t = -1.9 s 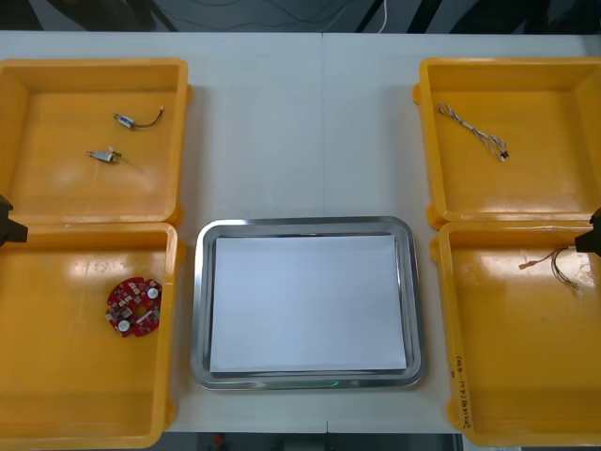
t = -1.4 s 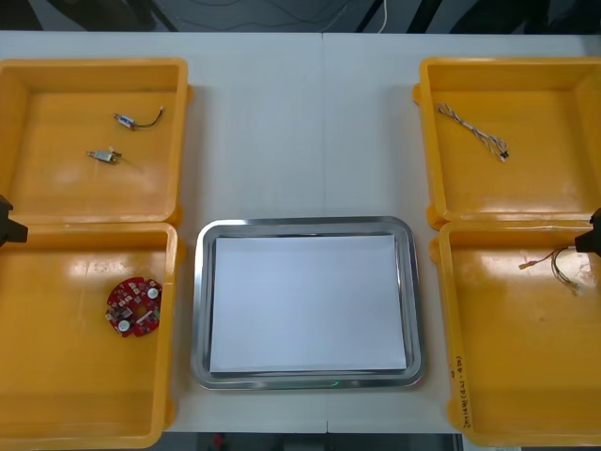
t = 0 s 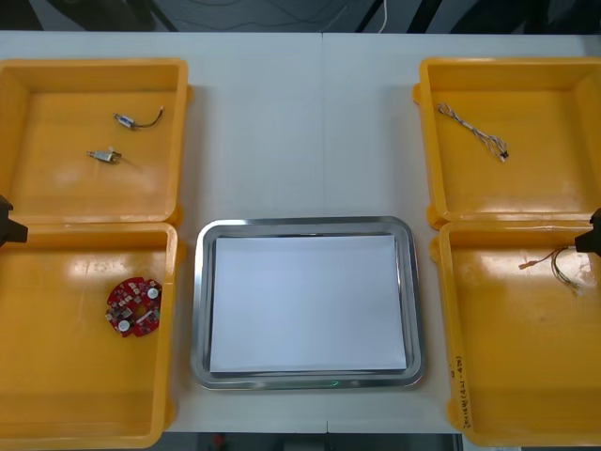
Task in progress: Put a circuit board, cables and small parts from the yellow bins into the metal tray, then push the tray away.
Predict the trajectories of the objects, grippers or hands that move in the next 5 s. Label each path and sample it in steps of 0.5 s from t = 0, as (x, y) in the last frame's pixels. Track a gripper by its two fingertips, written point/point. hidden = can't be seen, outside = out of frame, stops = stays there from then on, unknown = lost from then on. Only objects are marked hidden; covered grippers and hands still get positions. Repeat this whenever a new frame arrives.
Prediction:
robot's left gripper: (22, 237)/outside (22, 237)/outside (22, 237)/outside (22, 237)/outside (24, 238)/outside (38, 244)/outside (48, 282)/(10, 280) (79, 287)/(46, 285) (106, 299)/(75, 294) (116, 309)/(84, 305) (122, 323)/(90, 318)
robot's right gripper: (577, 246)/outside (577, 246)/outside (577, 246)/outside (577, 246)/outside (582, 258)/outside (580, 269)/outside (581, 264)/outside (560, 276)/(590, 279) (558, 281)/(587, 283) stops

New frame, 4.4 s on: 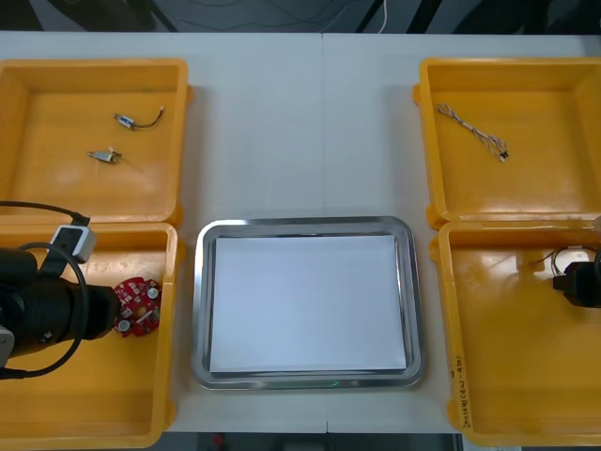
red round circuit board: (135, 306) (135, 306) (135, 306) (135, 306) (134, 306) (133, 305) (123, 299) (95, 301) (63, 314) (55, 323) (59, 328)
multicoloured wire harness: (573, 266) (573, 266) (573, 265) (573, 264) (574, 269) (580, 293) (576, 325) (560, 339) (546, 341) stops
robot's left gripper: (116, 308)/(84, 304) (119, 319)/(88, 314) (133, 330)/(102, 326) (142, 332)/(112, 326) (146, 326)/(116, 320) (135, 324)/(125, 322) (132, 325)/(121, 324) (89, 317)/(77, 317) (63, 337)/(52, 336) (53, 343)/(42, 342) (52, 345)/(41, 344)
robot's right gripper: (554, 283)/(583, 285) (555, 282)/(585, 283) (567, 282)/(574, 282) (569, 278)/(570, 278) (572, 282)/(573, 282) (578, 306)/(579, 306) (576, 341)/(577, 341) (559, 346)/(560, 346) (543, 346)/(577, 346) (551, 329)/(586, 329) (579, 307)/outside

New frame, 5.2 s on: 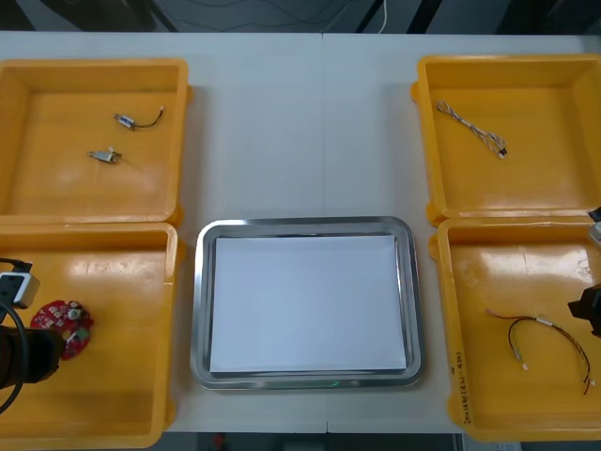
multicoloured wire harness: (546, 341) (546, 341) (546, 341) (546, 341) (546, 341) (546, 340) (547, 336) (548, 328) (575, 313) (579, 296) (539, 280)
robot's left gripper: (62, 345)/(31, 344) (63, 349)/(30, 348) (44, 333)/(8, 334) (35, 310)/outside (53, 306)/(17, 315) (71, 301)/(39, 319) (93, 299)/(64, 316) (91, 312)/(62, 331) (101, 318)/(73, 335) (101, 326)/(73, 344) (89, 334)/(86, 335)
robot's right gripper: (571, 307)/outside (554, 314)/(579, 297) (547, 313)/(565, 291) (531, 330)/(547, 307) (533, 330)/(549, 307) (527, 328)/(543, 306) (535, 318)/(536, 317) (542, 314)/(543, 313) (599, 303)/(599, 302) outside (545, 262)/(546, 261)

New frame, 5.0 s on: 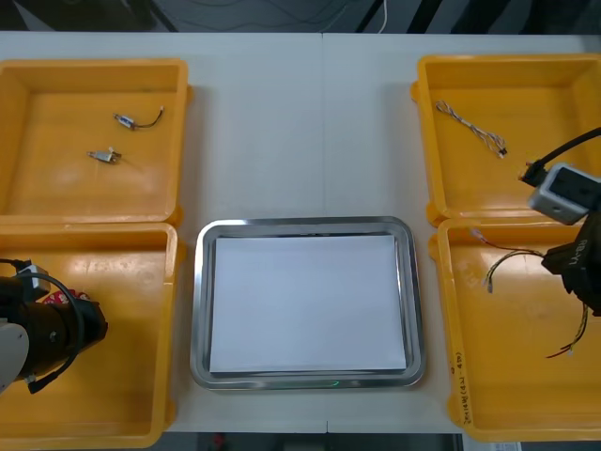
red round circuit board: (67, 319) (62, 328) (18, 315) (43, 276) (115, 259) (168, 256) (218, 256) (240, 283) (244, 303) (248, 322) (248, 322)
multicoloured wire harness: (539, 280) (485, 307) (466, 305) stops
robot's left gripper: (89, 334)/(86, 335) (82, 344)/(79, 346) (36, 339)/(32, 341) (57, 310)/(53, 311) (120, 289)/(116, 288) (166, 293)/(163, 292) (218, 294)/(215, 292) (249, 323)/(246, 322) (252, 346)/(249, 345) (260, 354)/(257, 353) (259, 353)/(256, 352)
robot's right gripper: (545, 262)/(546, 261) (486, 290)/(487, 289) (465, 287)/(465, 286) (465, 281)/(466, 280) (472, 284)/(472, 282) stops

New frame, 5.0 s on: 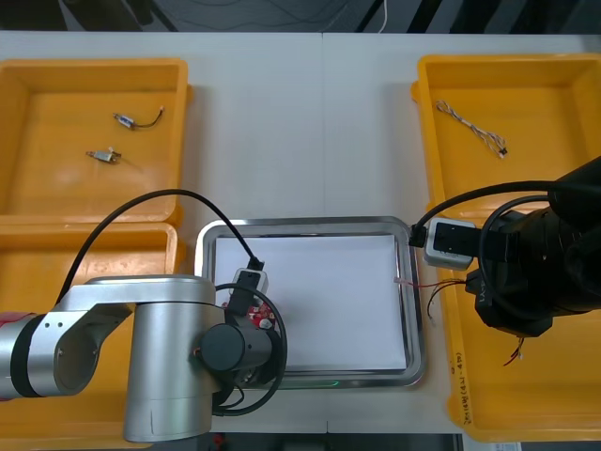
multicoloured wire harness: (469, 303) (468, 303) (453, 306) (413, 312) (370, 320) (363, 334) (348, 334) (347, 335) (350, 337) stops
robot's left gripper: (259, 353)/(256, 352) (276, 352)/(245, 346) (273, 310)/(241, 312) (217, 247)/(183, 249) (126, 188)/(93, 195) (73, 167)/(38, 172) (60, 162)/(26, 169) (54, 141)/(25, 159) (71, 136)/(46, 155) (91, 139)/(69, 159) (106, 141)/(88, 163)
robot's right gripper: (469, 285)/(469, 284) (469, 286)/(469, 285) (456, 287)/(456, 286) (407, 292)/(407, 291) (369, 305)/(369, 304) (361, 320)/(361, 319) (344, 317)/(344, 316) (338, 318)/(339, 317) (347, 322)/(349, 315) (347, 329)/(355, 297) (386, 307)/(397, 274)

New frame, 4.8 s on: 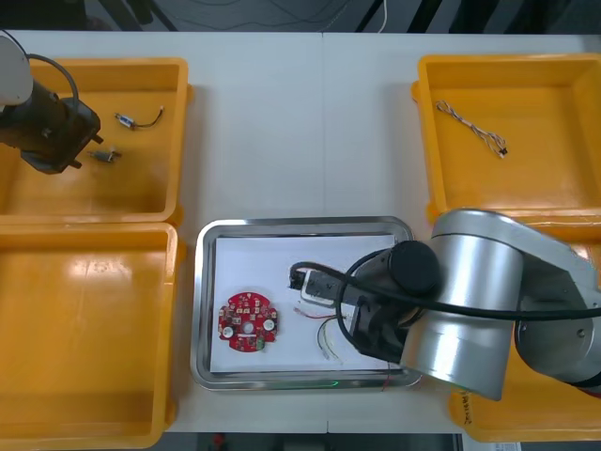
small silver solenoid: (105, 156) (105, 156) (102, 160) (83, 160) (54, 157) (31, 131) (84, 116) (168, 165) (219, 220) (222, 257) hidden
robot's left gripper: (100, 143)/(82, 165) (112, 151)/(93, 171) (107, 161)/(101, 167) (107, 161)/(102, 167) (73, 163)/(66, 169) (43, 131)/(33, 135) (97, 111)/(87, 113) (200, 159)/(190, 162) (230, 210)/(221, 212) (234, 254)/(225, 255) (244, 263)/(235, 264)
robot's right gripper: (364, 325)/(372, 292) (397, 246)/(416, 216) (450, 181)/(477, 160) (491, 146)/(522, 132) (524, 146)/(557, 140) (515, 120)/(546, 116) (493, 125)/(521, 122) (485, 141)/(512, 137) (488, 141)/(514, 138) (484, 145)/(510, 142) (480, 153)/(506, 151)

